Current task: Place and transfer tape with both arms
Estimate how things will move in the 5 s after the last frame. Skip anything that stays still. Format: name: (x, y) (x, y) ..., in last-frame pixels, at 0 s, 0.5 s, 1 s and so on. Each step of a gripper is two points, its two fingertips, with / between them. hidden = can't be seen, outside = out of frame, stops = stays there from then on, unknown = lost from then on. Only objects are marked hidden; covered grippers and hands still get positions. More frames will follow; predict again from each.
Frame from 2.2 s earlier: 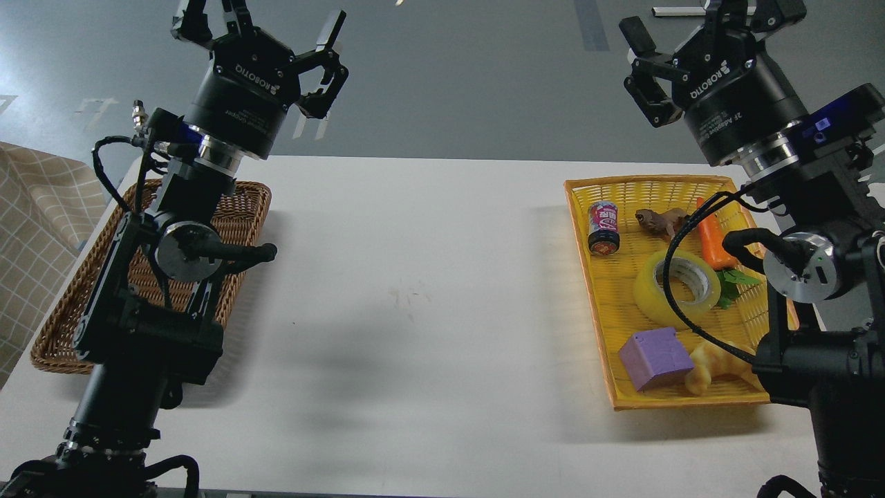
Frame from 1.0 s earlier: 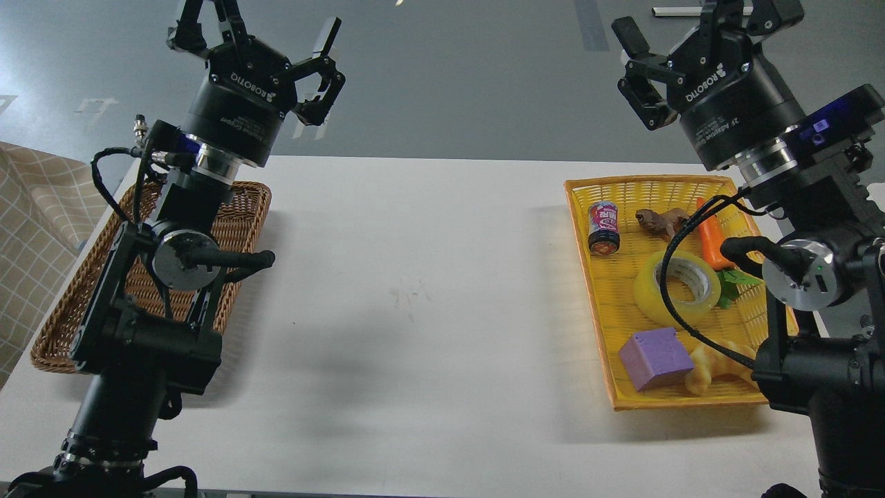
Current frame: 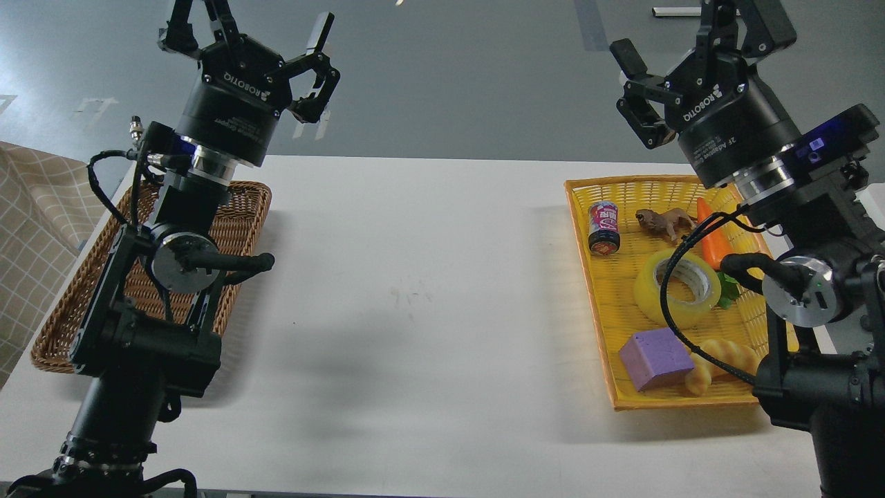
robot's left gripper: outside/(320, 11) outside/(304, 2) outside outside/(284, 5) outside/(289, 22) outside/(285, 24) outside/(285, 24) outside/(284, 25) outside/(282, 31) outside/(283, 34) outside/(283, 38)
robot's right gripper: outside/(620, 35) outside/(618, 44) outside/(619, 44) outside/(645, 69) (698, 112)/(733, 142) (659, 206)/(705, 221) (652, 234)/(699, 245) (640, 262)/(685, 270) (639, 271)/(684, 278) (633, 278)/(674, 282) (637, 274)/(670, 277)

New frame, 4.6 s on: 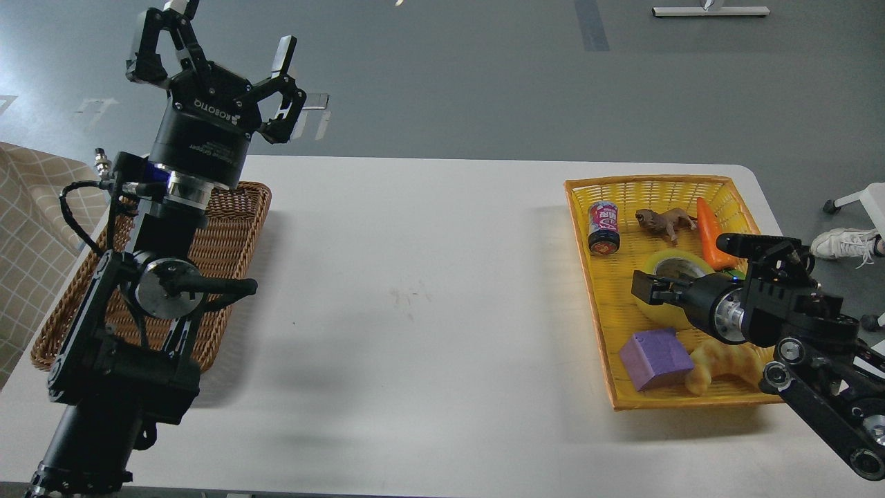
yellow tape roll: (678, 288) (678, 288) (678, 288) (679, 288) (680, 288) (679, 281) (672, 249) (568, 210) (489, 232) (458, 267) (440, 278)
robot's left gripper: outside/(283, 35) outside/(283, 38) outside/(279, 44) outside/(272, 44) outside/(267, 44) outside/(267, 45) outside/(263, 47) outside/(262, 47) outside/(259, 47) outside/(250, 46) outside/(239, 43)
robot's right gripper: (635, 278)/(672, 281) (634, 275)/(667, 278) (638, 277)/(661, 280) (634, 281)/(656, 284) (639, 282)/(652, 284) (636, 277)/(649, 279) (637, 247)/(650, 248) (544, 160)/(556, 162) (455, 223)/(467, 223) (427, 259)/(440, 259) (423, 274)/(440, 275)

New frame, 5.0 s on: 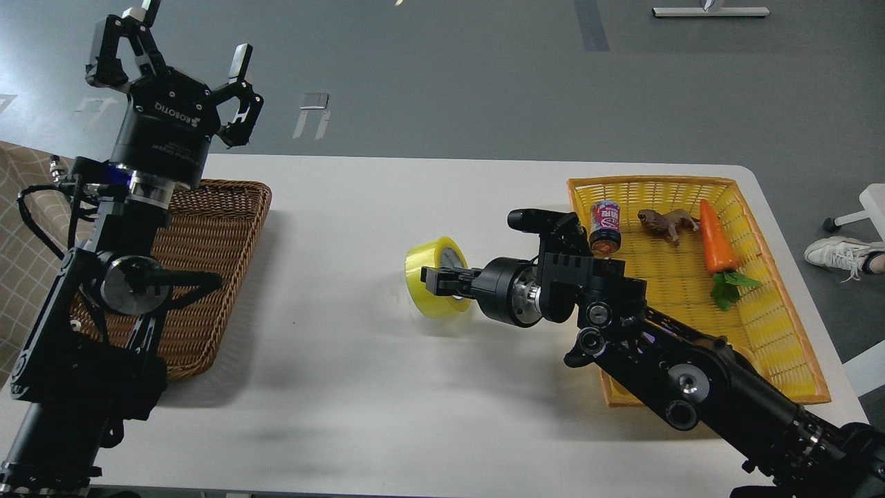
yellow tape roll: (440, 278) (420, 297) (451, 330) (482, 362) (491, 365) stops
robot's left gripper: outside/(239, 43) outside/(239, 44) outside/(239, 44) outside/(237, 42) outside/(235, 45) outside/(227, 47) (283, 87)/(288, 118) (392, 193)/(353, 182) (485, 273)/(444, 250) (490, 276)/(449, 252) (506, 342)/(469, 306)
robot's right gripper: (422, 274)/(440, 275) (416, 282)/(454, 284) (417, 283)/(455, 285) (420, 261)/(461, 266) (433, 206)/(477, 220) (481, 115)/(508, 155) (631, 31)/(600, 100) outside/(679, 73) (766, 1)/(689, 74) (787, 3)/(704, 75) (808, 4)/(719, 74)

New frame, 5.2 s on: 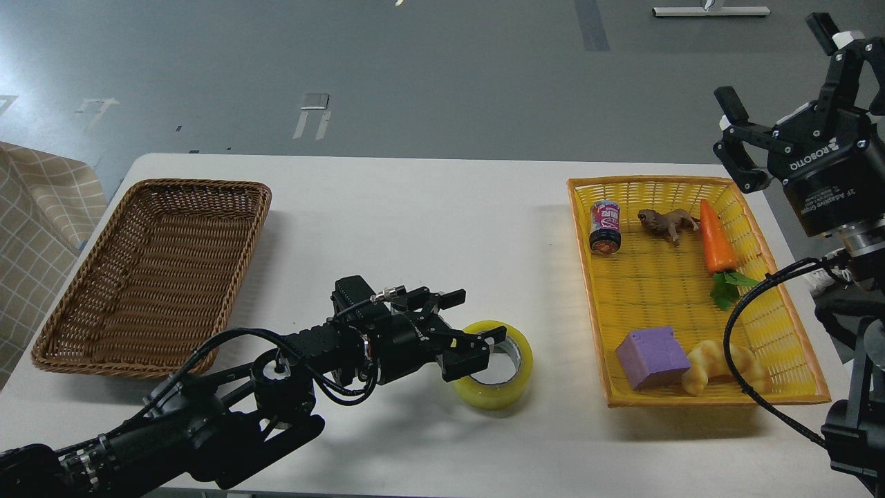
yellow tape roll: (491, 365) (491, 365) (491, 365) (491, 365) (485, 363) (481, 355) (464, 313) (442, 260) (415, 208) (297, 179) (182, 186)
robot's left gripper: (504, 332)/(467, 298) (499, 334)/(462, 301) (502, 348)/(467, 313) (494, 347)/(463, 318) (480, 340)/(472, 333) (470, 330)/(470, 330) (485, 308)/(485, 308) (486, 253)/(486, 253) (404, 180)/(404, 180) (274, 148)/(274, 148) (160, 156)/(160, 156)
robot's right gripper: (816, 13)/(727, 82) (830, 30)/(740, 95) (843, 29)/(751, 93) (841, 34)/(750, 98) (842, 40)/(752, 102) (843, 48)/(754, 110) (836, 57)/(749, 117) (832, 60)/(746, 119) (826, 66)/(741, 123) stops

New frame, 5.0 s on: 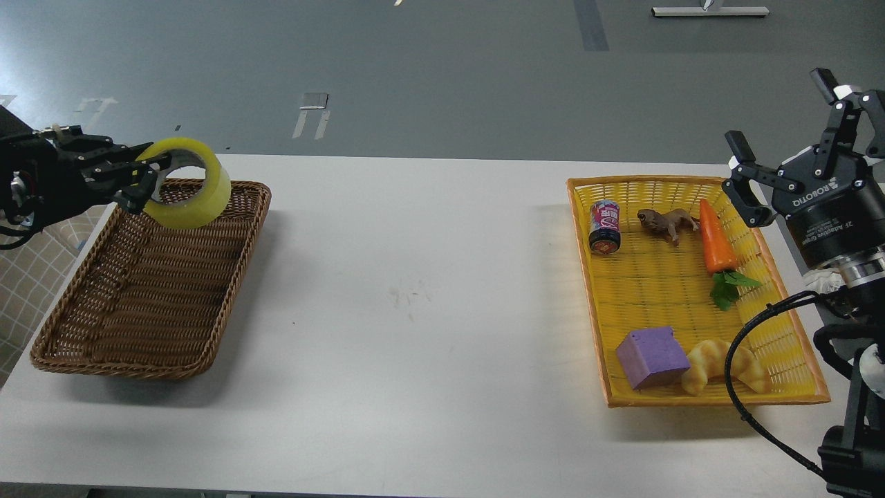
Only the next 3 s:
yellow tape roll: (184, 184) (131, 235) (146, 264) stops
robot's left gripper: (165, 155)/(165, 155) (107, 204)/(107, 204) (132, 246)/(109, 235) (152, 239)/(99, 225) (160, 119)/(135, 149) outside/(249, 29) outside/(372, 11)
robot's right gripper: (820, 70)/(737, 127) (820, 75)/(738, 132) (820, 77)/(738, 134) (815, 91)/(735, 146) (819, 81)/(738, 137) outside/(734, 62) outside/(653, 57)

